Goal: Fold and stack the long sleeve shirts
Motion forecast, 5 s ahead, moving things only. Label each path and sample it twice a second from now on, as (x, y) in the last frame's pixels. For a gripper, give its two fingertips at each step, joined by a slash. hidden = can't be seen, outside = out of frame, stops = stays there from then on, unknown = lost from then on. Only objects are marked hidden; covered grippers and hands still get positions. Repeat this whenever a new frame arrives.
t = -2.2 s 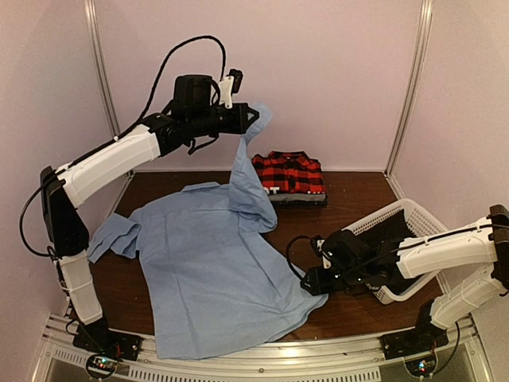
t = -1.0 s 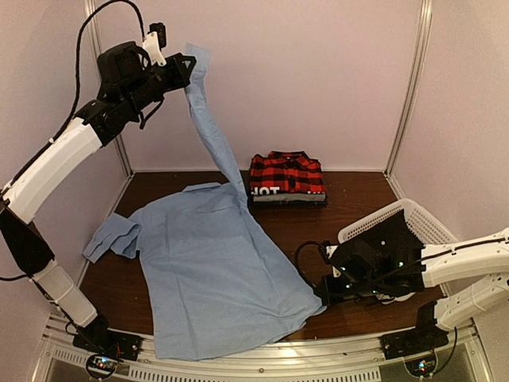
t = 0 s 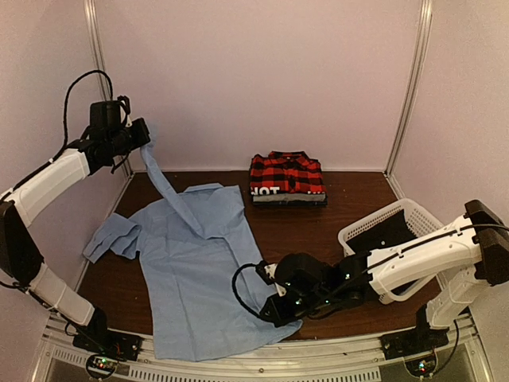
robot's left gripper: (146, 131)/(146, 131) (136, 136)/(137, 135) (141, 141)/(141, 141) (204, 172)/(204, 172) (229, 214)/(230, 214) (224, 220)/(225, 220) (222, 219)/(223, 219) (219, 204)/(219, 204) (149, 162)/(149, 162) (134, 170)/(135, 170) (203, 189)/(203, 189)
robot's right gripper: (261, 317)/(262, 316) (257, 308)/(272, 302) (295, 327)/(308, 320) (292, 330)/(305, 322) (288, 324)/(292, 321) (292, 333)/(292, 333) (289, 336)/(299, 328) (275, 297)/(285, 292) (261, 316)/(270, 311) (261, 329)/(270, 324) (265, 284)/(276, 280)

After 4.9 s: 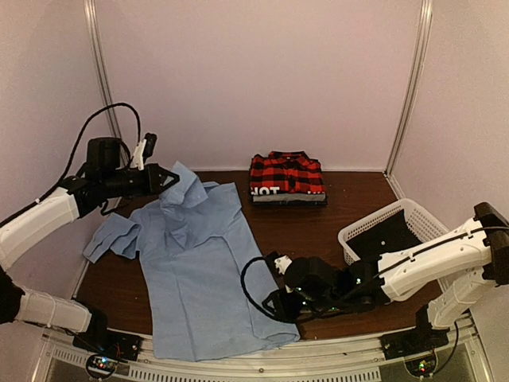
robot's left gripper: (178, 179)/(178, 179) (231, 209)/(231, 209) (236, 214)/(236, 214) (244, 209)/(244, 209) (249, 218)/(249, 219) (249, 226)/(249, 226) (250, 228)/(250, 228) (249, 218)/(252, 222) (227, 200)/(241, 203) (223, 213)/(237, 214) (220, 212)/(235, 212)
robot's right gripper: (264, 305)/(273, 300) (267, 257)/(284, 253) (262, 227)/(281, 229) (270, 216)/(275, 238) (272, 211)/(272, 235) (266, 223)/(286, 226) (256, 231)/(269, 226) (261, 246)/(261, 246) (280, 284)/(280, 285) (275, 286)/(290, 291) (274, 287)/(296, 283)

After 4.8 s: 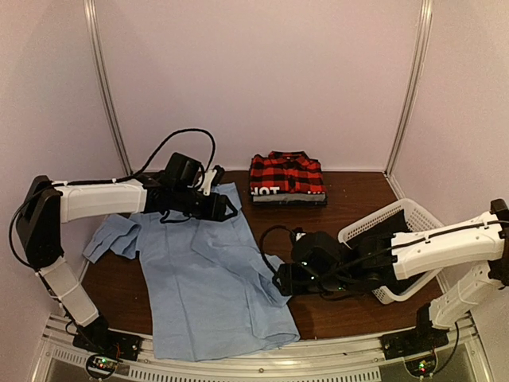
robot's left gripper: (222, 212)/(236, 213) (218, 213)/(232, 213) (217, 214)/(231, 214) (216, 214)/(230, 214) (217, 224)/(232, 223) (214, 230)/(229, 229) (214, 237)/(229, 236) (212, 238)/(226, 236) (212, 238)/(226, 236) (211, 237)/(225, 235) (207, 233)/(221, 230)
robot's right gripper: (274, 281)/(294, 280) (263, 296)/(284, 288) (268, 298)/(269, 298) (252, 303)/(252, 303) (260, 313)/(260, 313) (254, 297)/(254, 297) (257, 306)/(271, 303) (271, 314)/(282, 312) (275, 315)/(277, 315) (279, 311)/(279, 311) (281, 316)/(285, 315)

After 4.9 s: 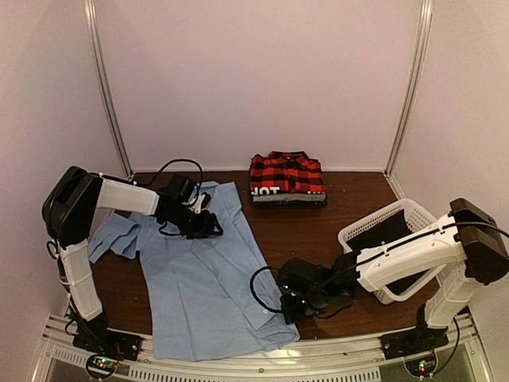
robot's left gripper: (208, 235)/(222, 232) (203, 211)/(217, 208) (210, 193)/(223, 191) (218, 189)/(228, 187) (215, 194)/(226, 192) (217, 194)/(225, 192) (225, 191)/(225, 191) (214, 189)/(214, 189) (212, 186)/(218, 183) (214, 191)/(221, 189) (222, 191)/(224, 191)
robot's right gripper: (285, 316)/(285, 316) (266, 291)/(281, 289) (246, 268)/(259, 267) (253, 271)/(265, 270) (261, 277)/(273, 277) (261, 278)/(272, 278) (261, 278)/(272, 278) (260, 278)/(271, 279) stops

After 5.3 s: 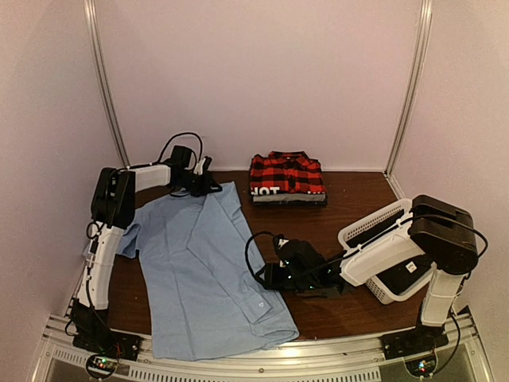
light blue long sleeve shirt: (200, 271) (199, 271) (197, 271) (197, 271) (197, 271) (202, 265) (206, 260) stops
robot's left gripper: (221, 190)/(221, 190) (208, 185)/(208, 185) (206, 183)/(210, 180) (197, 180)/(204, 176) (209, 216)/(214, 214) (221, 210)/(225, 208) (217, 200)/(223, 197) (163, 187)/(172, 183) (99, 232)/(109, 223) (95, 247)/(107, 236) (94, 253)/(108, 242)
robot's right gripper: (256, 278)/(266, 279) (256, 278)/(266, 279) (259, 281)/(270, 281) (257, 277)/(269, 276) (244, 288)/(256, 286) (255, 285)/(266, 284) (261, 277)/(274, 275) (263, 242)/(280, 239) (285, 201)/(308, 201) (304, 189)/(330, 189) (306, 192)/(333, 190)

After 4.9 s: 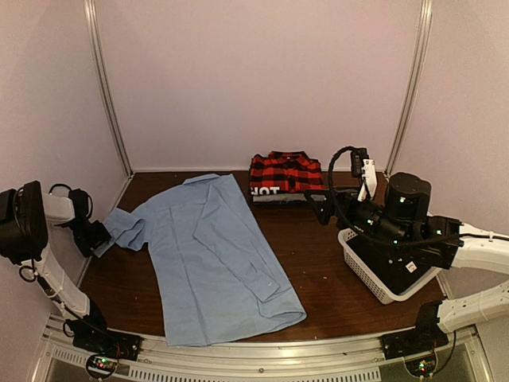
robot's left gripper: (94, 253)/(108, 242) (98, 246)/(98, 246) (120, 185)/(121, 185) (184, 198)/(185, 198) (232, 231)/(233, 231) (225, 228)/(239, 228) (207, 236)/(221, 234) (208, 236)/(222, 233) (210, 238)/(224, 235) (206, 235)/(220, 232) (181, 244)/(196, 239)
robot's right gripper: (306, 192)/(333, 190) (305, 196)/(332, 192) (296, 195)/(322, 194) (273, 199)/(299, 202) (258, 219)/(281, 221) (251, 229)/(275, 231) (265, 235)/(282, 237) (263, 235)/(277, 236) (261, 239)/(270, 239) (266, 241)/(274, 241) (271, 242)/(271, 242)

